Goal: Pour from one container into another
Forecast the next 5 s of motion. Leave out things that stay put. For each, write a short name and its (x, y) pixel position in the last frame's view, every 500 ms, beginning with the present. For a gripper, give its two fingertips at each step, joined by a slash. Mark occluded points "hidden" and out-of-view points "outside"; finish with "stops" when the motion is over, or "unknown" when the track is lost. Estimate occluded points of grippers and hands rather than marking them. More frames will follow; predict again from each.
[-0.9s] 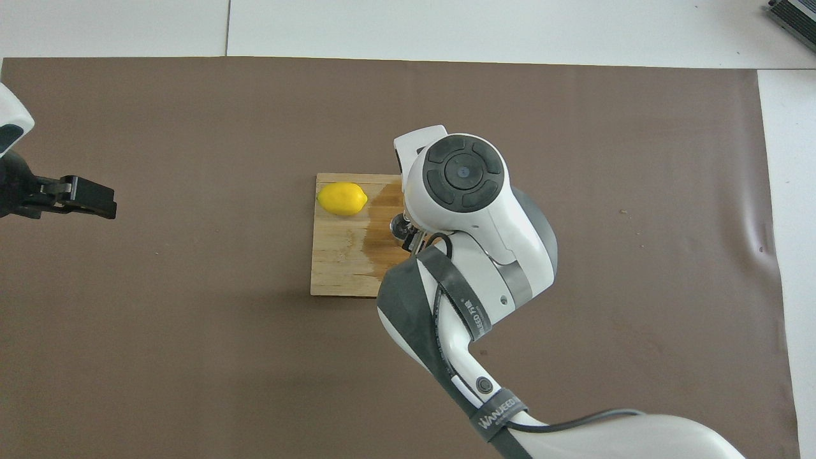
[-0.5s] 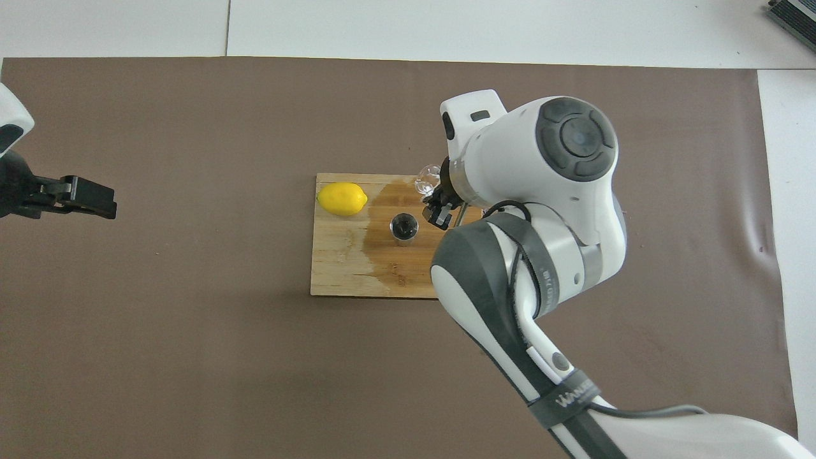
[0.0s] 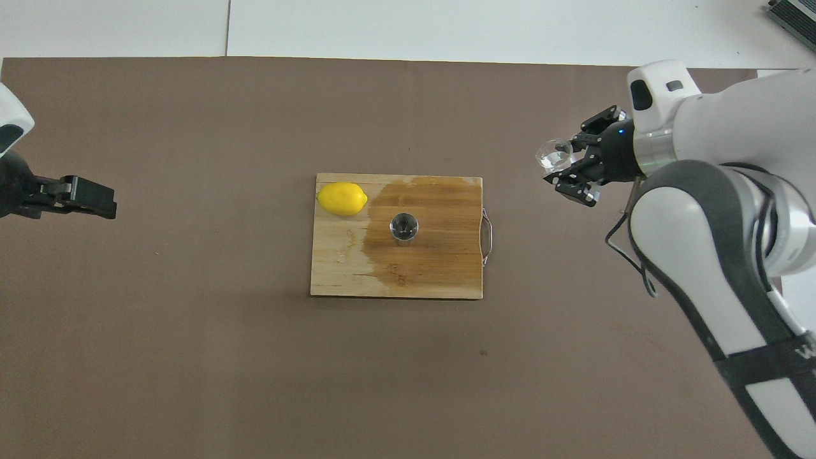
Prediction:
small clear stemmed glass: (555, 157) (680, 174) (701, 199) (667, 201) (640, 210) (637, 218) stops
robot's right gripper: (558, 150)/(547, 176) (677, 166)/(668, 191) (696, 188)/(691, 212) (647, 187)/(642, 209) (631, 199)/(628, 220) (627, 208)/(624, 229) (632, 208)/(628, 229) (640, 195)/(632, 237) (648, 154)/(632, 195) (665, 160)/(639, 192) (712, 169)/(670, 191)

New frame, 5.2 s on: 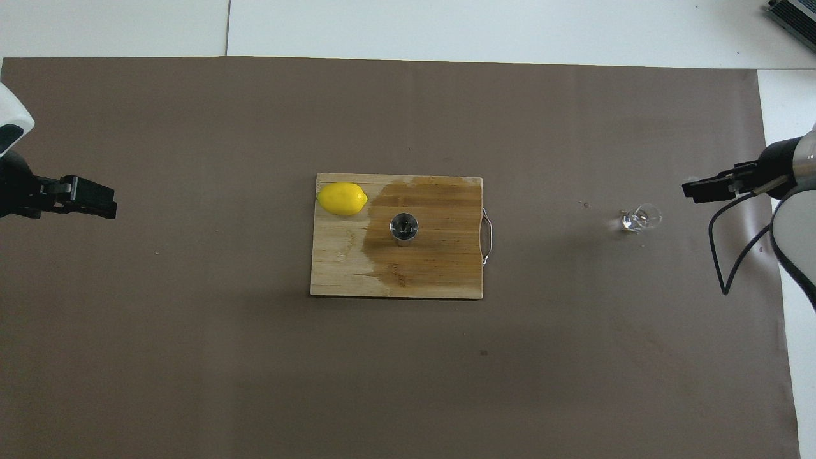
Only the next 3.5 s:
robot's right gripper: (735, 169)/(686, 188) (803, 182)/(740, 194) outside/(790, 237) outside/(800, 249) outside/(794, 250) outside/(790, 241) outside/(777, 241) outside/(771, 230)

